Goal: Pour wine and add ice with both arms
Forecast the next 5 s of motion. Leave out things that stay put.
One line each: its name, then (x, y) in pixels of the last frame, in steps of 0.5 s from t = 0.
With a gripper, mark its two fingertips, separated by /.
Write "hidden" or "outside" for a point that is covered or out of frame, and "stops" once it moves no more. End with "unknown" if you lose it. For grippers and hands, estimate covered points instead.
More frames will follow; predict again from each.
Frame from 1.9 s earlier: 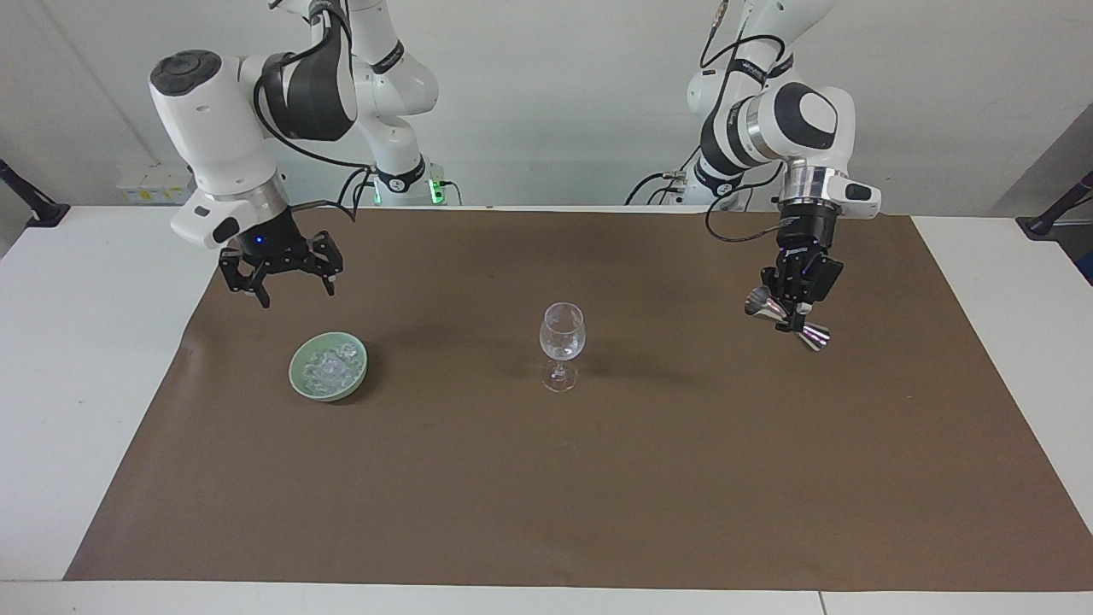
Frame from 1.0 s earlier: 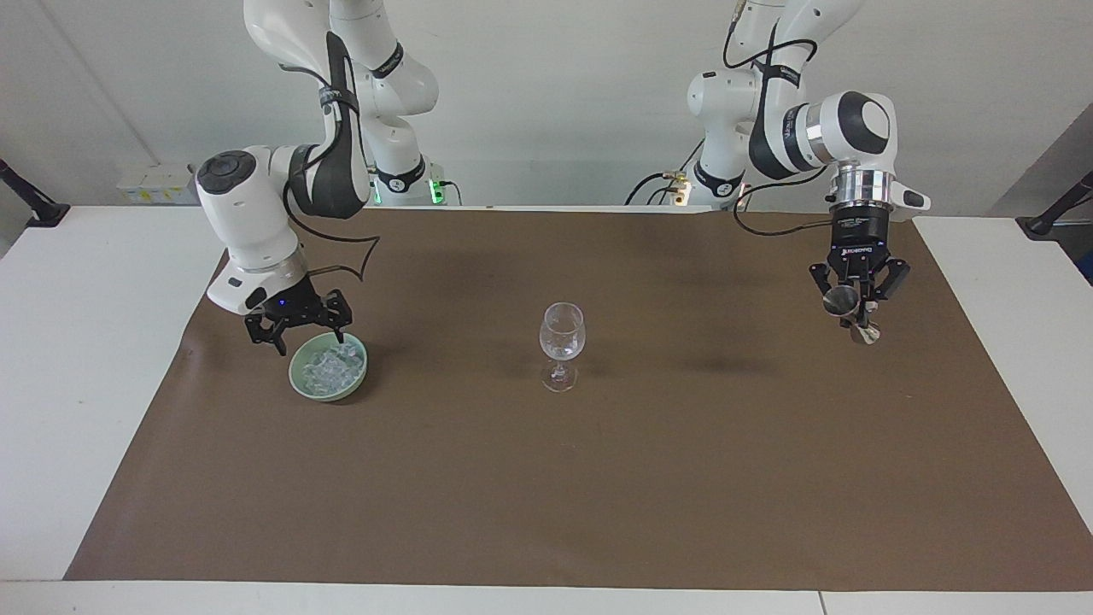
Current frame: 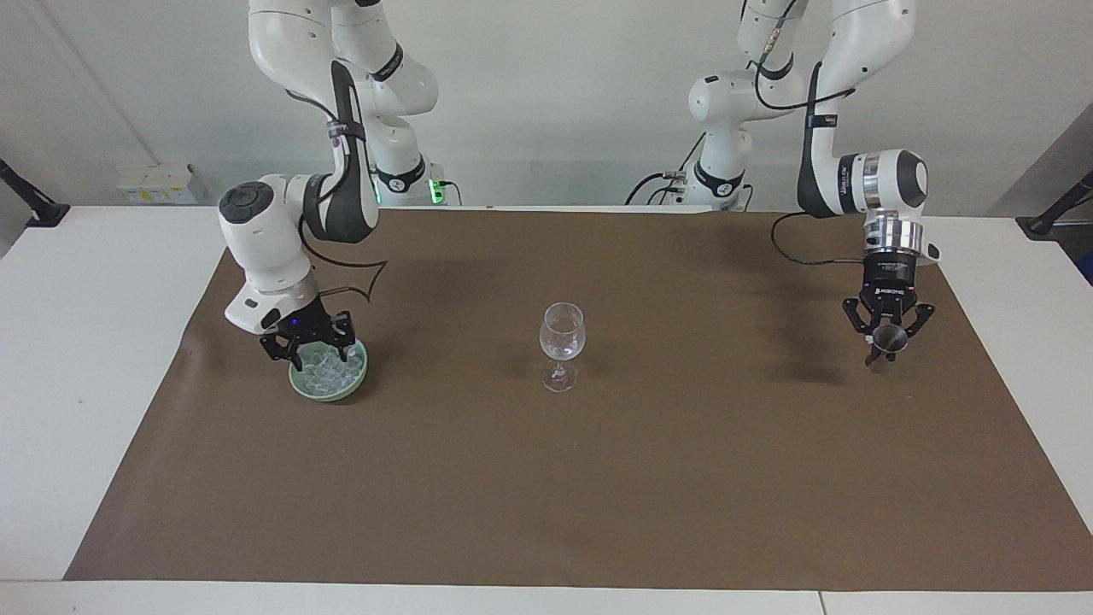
metal jigger: (885, 345) (890, 359) (898, 381) (896, 389) stops
clear ice cube: (331, 366) (331, 366) (331, 366) (331, 366) (331, 365) (329, 358) (327, 337) (346, 318) (430, 289) (519, 286) (541, 296)
robot's left gripper: (896, 359)/(882, 357) (910, 384)/(896, 382) (910, 394)/(897, 392) (901, 400)/(888, 398) (902, 403)/(890, 401) (901, 405)/(889, 403) (900, 406)/(888, 404) (898, 407)/(886, 405) (901, 407)/(884, 404) (906, 408)/(880, 403) (920, 404)/(869, 394)
robot's right gripper: (300, 367)/(343, 359) (306, 369)/(347, 361) (311, 372)/(347, 365) (318, 372)/(342, 367) (321, 372)/(339, 368) (318, 365)/(337, 361) (320, 337)/(340, 335) (366, 299)/(386, 299) (463, 276)/(483, 276) (521, 296)/(541, 294) (546, 307)/(565, 305)

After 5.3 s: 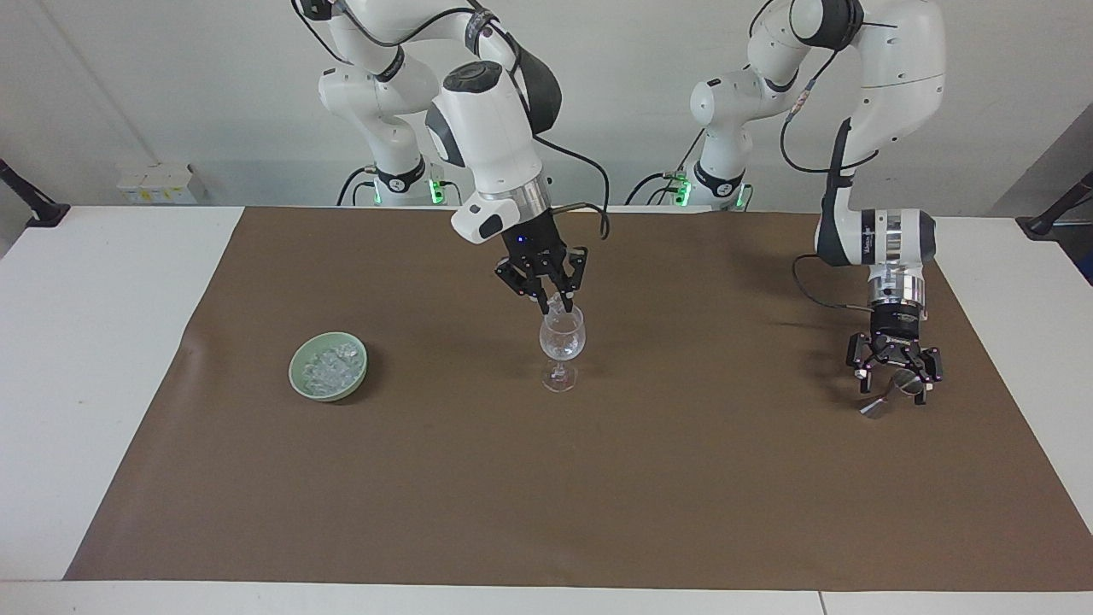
clear ice cube: (557, 306) (558, 311) (560, 340) (563, 348) stops
robot's left gripper: (926, 403)/(875, 393) (936, 399)/(884, 388) (945, 389)/(889, 381) (972, 376)/(902, 367) (980, 364)/(912, 351) (947, 351)/(914, 332) (947, 351)/(914, 332) (944, 349)/(916, 329) (947, 320)/(924, 299) stops
robot's right gripper: (550, 313)/(569, 311) (553, 316)/(572, 314) (546, 315)/(578, 312) (527, 310)/(581, 305) (443, 300)/(499, 303) (359, 290)/(416, 297) (298, 259)/(357, 268) (269, 244)/(330, 251) (275, 240)/(336, 246) (275, 240)/(336, 246) (264, 233)/(323, 241)

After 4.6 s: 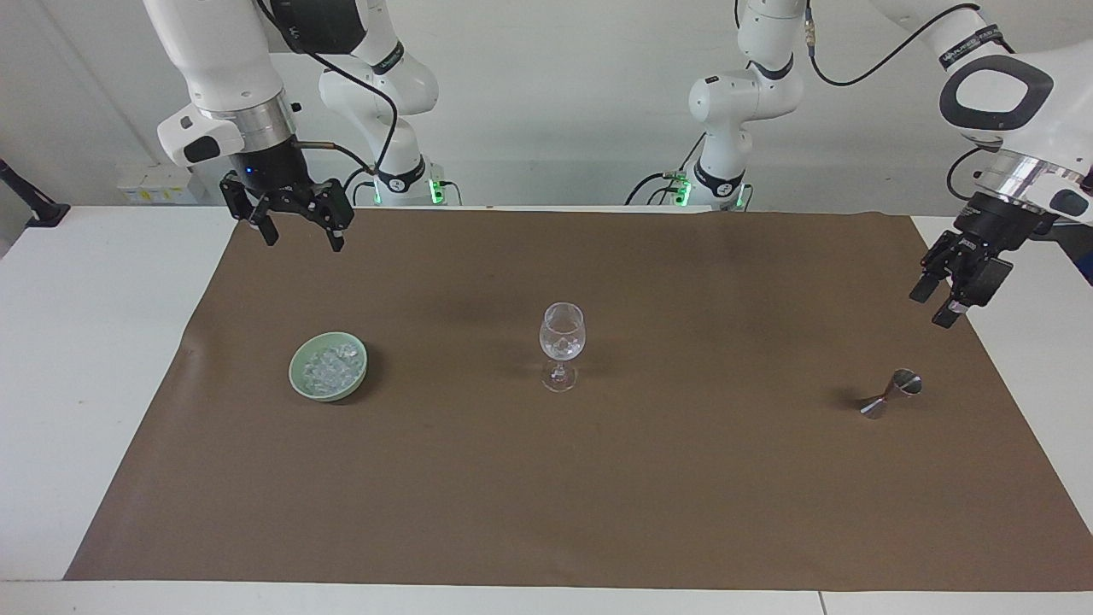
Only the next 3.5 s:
robot's left gripper: (945, 322)/(921, 300) (938, 320)/(924, 297) (922, 301)/(935, 277) (888, 283)/(928, 263) (892, 252)/(937, 236) (891, 237)/(942, 225) (884, 236)/(934, 224) (874, 236)/(926, 227)
robot's right gripper: (275, 240)/(336, 246) (258, 232)/(316, 241) (224, 229)/(283, 236) (225, 226)/(284, 233) (227, 217)/(287, 225) stops

